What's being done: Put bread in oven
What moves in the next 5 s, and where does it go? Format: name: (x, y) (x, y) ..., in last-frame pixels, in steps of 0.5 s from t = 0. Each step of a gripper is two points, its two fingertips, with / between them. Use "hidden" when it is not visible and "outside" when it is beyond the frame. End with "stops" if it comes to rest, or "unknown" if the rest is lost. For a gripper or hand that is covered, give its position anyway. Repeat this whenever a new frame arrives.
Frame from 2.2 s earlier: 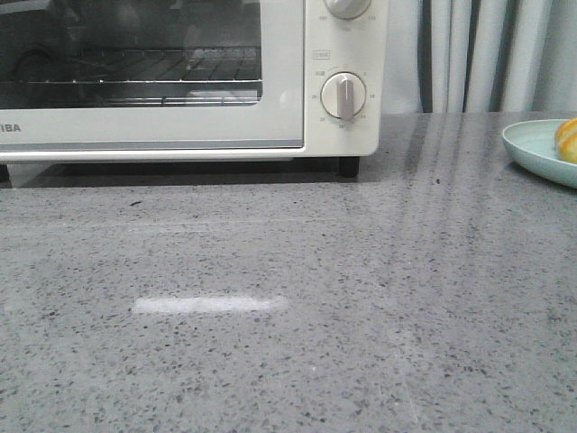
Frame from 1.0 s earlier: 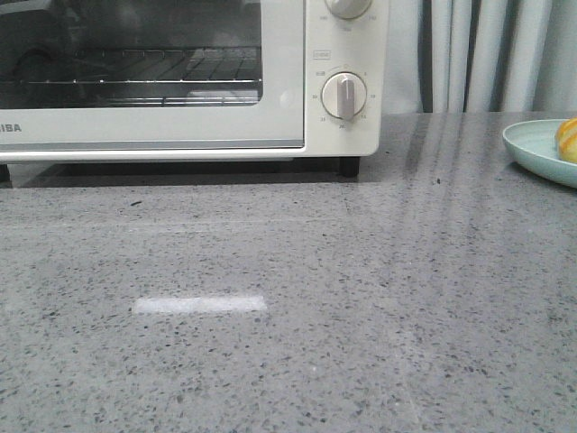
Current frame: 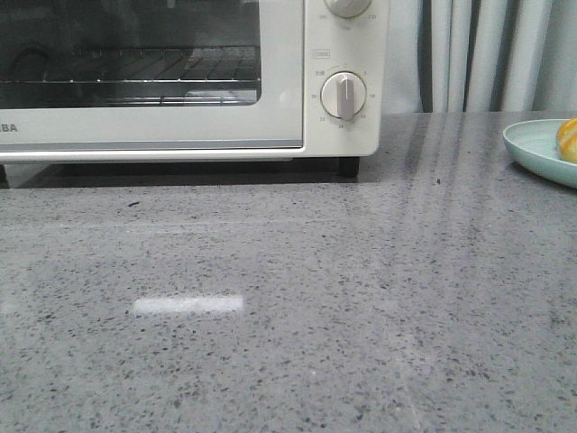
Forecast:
toaster oven door with glass window: (151, 74) (150, 74) (149, 83) (151, 128) (152, 173) (153, 200) stops
golden croissant: (569, 140) (569, 140) (569, 140) (569, 140) (569, 140) (569, 140) (569, 140) (569, 140) (569, 140) hidden (79, 70)

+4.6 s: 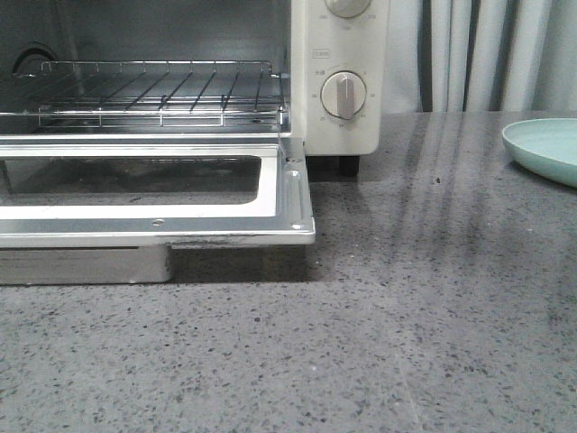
golden croissant: hidden (79, 70) (120, 69) (122, 68) stops
black robot gripper: outside (107, 98)/(74, 63) (142, 96)/(110, 65) outside outside outside outside outside outside outside outside

